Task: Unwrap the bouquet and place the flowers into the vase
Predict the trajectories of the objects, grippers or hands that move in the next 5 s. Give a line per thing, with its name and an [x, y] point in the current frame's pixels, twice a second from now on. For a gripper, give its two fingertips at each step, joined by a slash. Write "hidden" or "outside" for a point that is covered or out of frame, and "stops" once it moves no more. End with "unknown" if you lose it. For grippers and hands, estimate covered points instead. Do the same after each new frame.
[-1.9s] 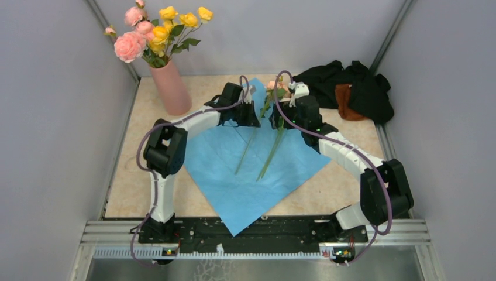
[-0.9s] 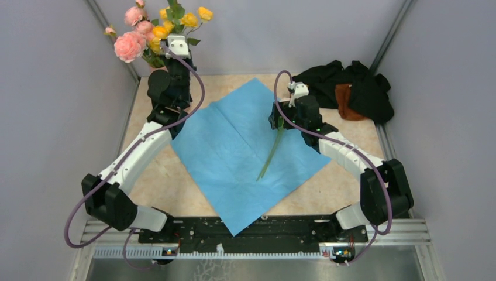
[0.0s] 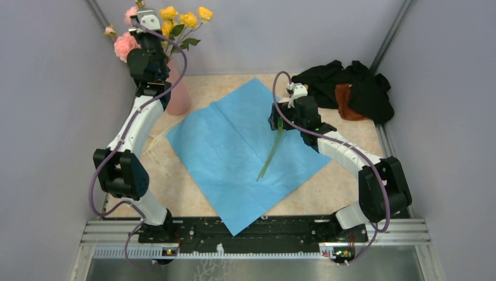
peach rose stem: [145, 17] [147, 26] [147, 33] [149, 38] [151, 41] [154, 44] stops
robot's left gripper: [142, 9]/[142, 9] [149, 26]/[149, 26] [155, 48]/[155, 48] [161, 61]/[161, 61] [154, 63]/[169, 60] [157, 65]/[172, 61] [205, 100]/[218, 100] [247, 126]/[257, 129] [266, 138]/[275, 143] [275, 141]/[283, 146] [281, 145]/[281, 145]
robot's right gripper: [269, 119]/[290, 116] [270, 120]/[290, 117] [270, 120]/[290, 117] [270, 120]/[290, 117] [269, 120]/[290, 117] [269, 121]/[289, 117] [272, 116]/[292, 113] [275, 123]/[291, 122] [285, 115]/[302, 116] [291, 108]/[310, 109] [291, 109]/[309, 110]

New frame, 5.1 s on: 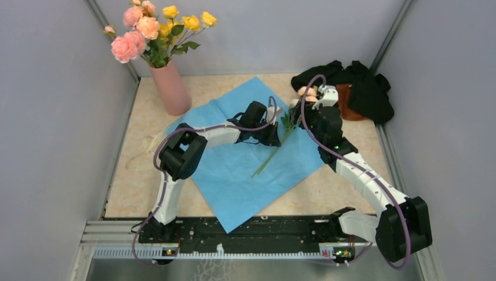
pale pink rose stem: [287, 129] [280, 117] [273, 107] [268, 114] [270, 123] [270, 123] [270, 123] [270, 123] [270, 122] [268, 122] [261, 75]
peach rose stem with bud: [291, 127] [300, 137] [305, 143] stops
robot's left gripper: [280, 145]/[280, 145] [275, 132]/[275, 132] [259, 116]/[259, 116] [246, 67]/[246, 67] [219, 55]/[234, 58] [242, 90]/[253, 103] [252, 118]/[257, 127] [259, 129]/[263, 139] [257, 128]/[261, 134] [258, 131]/[258, 131] [253, 92]/[253, 92]
robot's right gripper: [290, 109]/[308, 110] [289, 111]/[307, 112] [289, 113]/[306, 114] [286, 117]/[303, 118] [278, 118]/[292, 120] [280, 116]/[295, 117] [292, 108]/[309, 110] [293, 111]/[309, 114] stops

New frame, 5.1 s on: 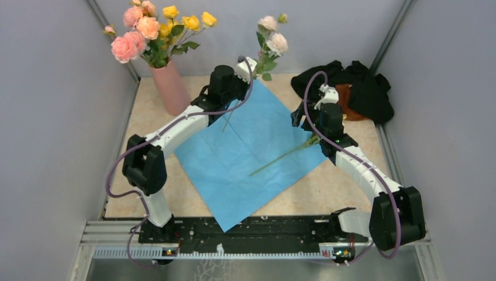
pale pink rose stem: [259, 64] [223, 43] [184, 30] [145, 17] [151, 24] [155, 30] [153, 35] [152, 41] stops
robot's left gripper: [249, 84]/[249, 84] [202, 39]/[202, 39] [165, 13]/[165, 13] [142, 13]/[142, 13] [149, 26]/[149, 26] [159, 55]/[159, 55] [161, 64]/[161, 64] [153, 67]/[170, 65] [158, 65]/[175, 64] [182, 68]/[197, 72] [257, 111]/[261, 123]
robot's right gripper: [292, 114]/[308, 116] [290, 118]/[305, 120] [289, 118]/[305, 119] [289, 119]/[304, 121] [288, 120]/[303, 121] [287, 119]/[302, 121] [287, 119]/[302, 121] [286, 120]/[302, 121] [286, 120]/[301, 122] [289, 125]/[305, 126] [294, 121]/[312, 123]

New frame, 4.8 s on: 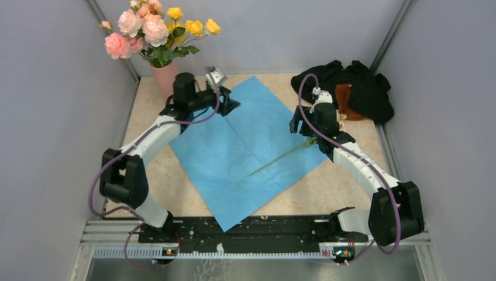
peach rose stem with bud: [305, 143] [305, 143] [306, 144] [307, 147] [308, 150] [317, 118] [291, 81] [270, 59] [276, 70] [286, 83] [285, 86]
robot's left gripper: [232, 93]/[240, 104] [274, 140]/[276, 151] [286, 151]/[287, 162] [293, 148]/[294, 157] [294, 152]/[294, 152] [294, 137]/[294, 137] [274, 91]/[274, 91] [248, 88]/[248, 88] [258, 98]/[258, 98] [270, 112]/[270, 112] [268, 111]/[275, 118]
robot's right gripper: [290, 123]/[308, 125] [304, 117]/[323, 121] [307, 120]/[326, 123] [312, 118]/[331, 122] [312, 119]/[331, 123] [318, 116]/[337, 120] [329, 112]/[348, 116] [295, 107]/[309, 110] [263, 104]/[277, 101] [264, 97]/[273, 95] [269, 96]/[270, 96]

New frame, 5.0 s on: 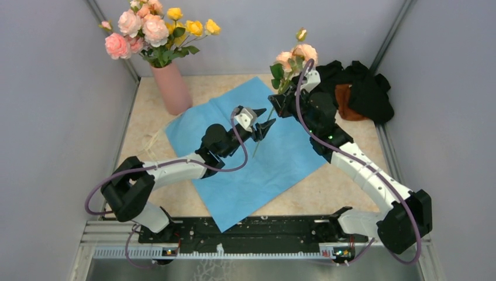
peach rose stem with bud: [285, 86] [275, 86] [274, 90] [272, 85] [266, 71] [244, 48] [185, 25] [139, 16] [131, 12] [134, 19] [141, 29]
robot's left gripper: [267, 110]/[276, 119] [275, 110]/[284, 122] [278, 118]/[283, 125] [279, 119]/[279, 119] [276, 111]/[276, 111] [244, 82]/[244, 82] [180, 33]/[180, 33] [146, 30]/[146, 30] [138, 19]/[138, 19] [149, 32]/[149, 32] [156, 55]/[156, 55]
robot's right gripper: [269, 96]/[270, 96] [266, 99]/[267, 99] [267, 105]/[268, 105] [268, 105]/[269, 105] [269, 103]/[292, 94] [282, 115]/[307, 105] [275, 124]/[298, 116] stops

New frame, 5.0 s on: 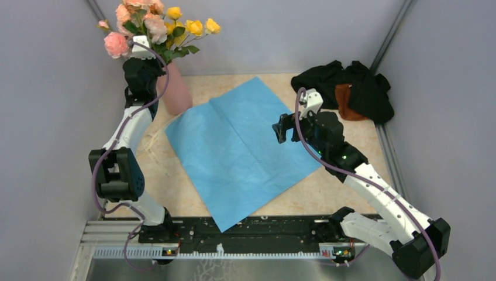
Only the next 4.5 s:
peach rose stem with bud: [141, 30] [145, 35] [147, 38] [149, 39] [149, 38] [151, 39] [153, 43] stops
robot's left gripper: [157, 55]/[157, 55] [160, 61]/[162, 61] [155, 66]/[172, 64] [152, 60]/[170, 58] [158, 51]/[158, 51] [164, 56]/[164, 56] [164, 69]/[178, 67] [184, 91]/[196, 91] [209, 121]/[226, 125] [215, 138]/[232, 140]
robot's right gripper: [273, 125]/[295, 116] [273, 126]/[295, 118] [273, 127]/[295, 119] [273, 129]/[295, 121] [273, 129]/[295, 121] [273, 129]/[295, 121] [272, 130]/[294, 121] [269, 130]/[291, 122] [261, 134]/[282, 128] [259, 144]/[278, 139]

